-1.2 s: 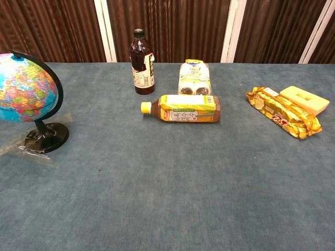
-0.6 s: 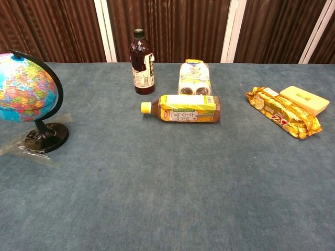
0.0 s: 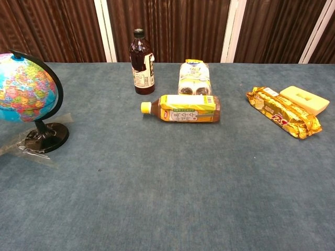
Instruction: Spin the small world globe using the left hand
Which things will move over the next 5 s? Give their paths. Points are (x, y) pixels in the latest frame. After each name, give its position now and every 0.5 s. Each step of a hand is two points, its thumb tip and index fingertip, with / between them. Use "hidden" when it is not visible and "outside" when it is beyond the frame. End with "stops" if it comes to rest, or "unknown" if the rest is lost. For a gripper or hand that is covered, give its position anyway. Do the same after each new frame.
left robot hand: outside outside outside outside outside (10, 49)/(6, 23) outside outside outside outside (1, 56)/(6, 44)

